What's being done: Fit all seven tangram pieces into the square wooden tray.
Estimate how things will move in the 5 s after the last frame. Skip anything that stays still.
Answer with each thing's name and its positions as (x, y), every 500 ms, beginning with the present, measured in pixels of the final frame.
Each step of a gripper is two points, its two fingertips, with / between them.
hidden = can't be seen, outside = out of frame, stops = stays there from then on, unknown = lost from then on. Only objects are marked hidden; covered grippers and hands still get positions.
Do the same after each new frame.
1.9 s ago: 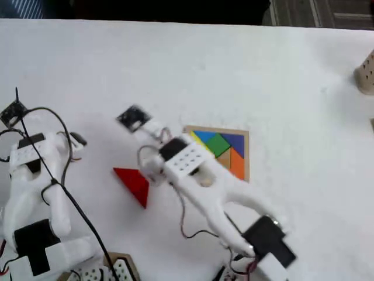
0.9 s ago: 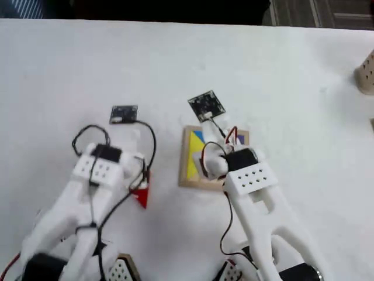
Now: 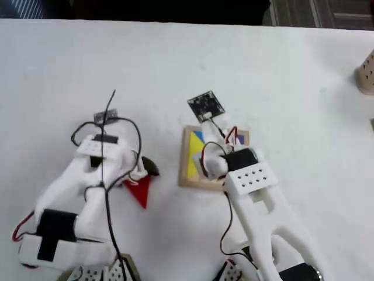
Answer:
large red triangle: (136, 182) (136, 182) (138, 181) (141, 177) (143, 175) (140, 176) (138, 178) (137, 178) (137, 178) (137, 177) (134, 174)
left gripper: (123, 180)/(159, 174) (123, 180)/(160, 173) (124, 176)/(162, 166) (129, 172)/(165, 169) (133, 169)/(165, 172) (131, 170)/(154, 176) (129, 171)/(142, 181) (127, 171)/(150, 194) (127, 172)/(152, 196) (126, 168)/(153, 190) (125, 166)/(151, 187)

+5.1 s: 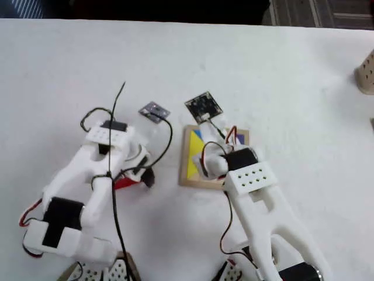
large red triangle: (134, 174) (128, 173) (127, 171) (126, 168) (134, 160) (141, 153) (138, 152) (134, 152) stops
orange parallelogram: hidden hidden hidden (237, 166) (237, 166) (237, 166) (236, 166) (236, 166) (231, 166) stops
left gripper: (125, 166)/(150, 187) (126, 166)/(139, 176) (124, 166)/(135, 172) (122, 167)/(131, 168) (130, 161)/(138, 158) (138, 154)/(145, 150) (134, 154)/(141, 150) (130, 154)/(137, 149) stops
right gripper: (219, 159)/(213, 161) (219, 159)/(213, 161) (239, 160)/(233, 162) (259, 162)/(253, 162) (268, 162)/(262, 162) (270, 162)/(265, 161) (258, 163)/(252, 163) (246, 164)/(240, 164) (242, 165)/(236, 165) (234, 167)/(228, 167) (217, 173)/(212, 175)

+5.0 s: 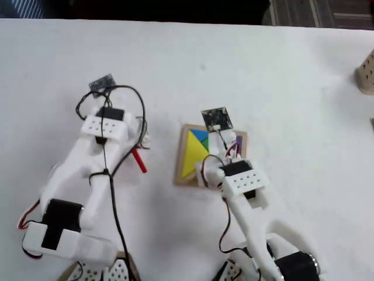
large red triangle: (134, 152) (132, 152) (144, 156) (155, 160) (178, 167) (200, 163) (215, 160) (219, 158) (223, 156) stops
left gripper: (130, 154)/(138, 149) (128, 153)/(136, 149) (139, 157)/(147, 153) (150, 160)/(159, 157) (174, 166)/(182, 163) (196, 163)/(204, 160) (209, 159)/(218, 155) (208, 153)/(219, 150) (207, 147)/(220, 144) stops
right gripper: (217, 173)/(212, 175) (221, 170)/(215, 172) (234, 169)/(228, 170) (247, 168)/(242, 168) (259, 167)/(254, 167) (259, 167)/(254, 167) (261, 168)/(255, 167) (264, 168)/(258, 168) (266, 169)/(261, 168) stops

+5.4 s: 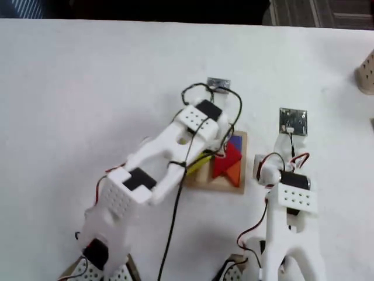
large red triangle: (225, 155) (225, 155) (225, 155) (225, 155) (226, 155) (227, 160) (224, 164) (223, 164) (219, 165) (214, 166) (214, 166)
left gripper: (209, 146)/(219, 147) (191, 143)/(198, 143) (147, 130)/(154, 129) (122, 122)/(127, 120) stops
right gripper: (268, 169)/(262, 169) (265, 169)/(259, 169) (254, 160)/(248, 160) (241, 149)/(235, 149) (227, 140)/(221, 142) (213, 149)/(207, 151) (238, 156)/(232, 157) (241, 161)/(235, 161) (232, 165)/(226, 166) (224, 168)/(219, 170) (224, 160)/(218, 162)

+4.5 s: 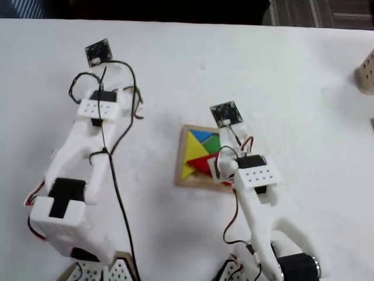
large red triangle: (214, 166) (214, 166) (216, 171) (218, 175) (220, 176) (218, 176) (212, 178) (210, 178) stops
right gripper: (224, 168)/(219, 170) (224, 160)/(218, 162) (217, 168)/(211, 170) (217, 172)/(212, 176) (241, 170)/(235, 172) (239, 176)/(233, 178) (235, 175)/(229, 177) (228, 180)/(223, 183) (215, 194)/(211, 198) (216, 193)/(211, 196) (220, 188)/(214, 191)

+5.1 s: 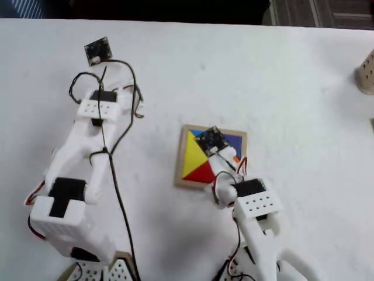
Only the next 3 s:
left gripper: (123, 121)/(129, 119) (115, 143)/(122, 141) (107, 165)/(115, 163) (102, 181)/(111, 179) (103, 187)/(111, 186) (104, 193)/(112, 193) (104, 197)/(112, 197)
right gripper: (220, 187)/(215, 190) (228, 182)/(222, 184) (236, 177)/(230, 179) (240, 177)/(234, 179) (239, 183)/(233, 185) (238, 190)/(232, 192) (237, 194)/(231, 196)

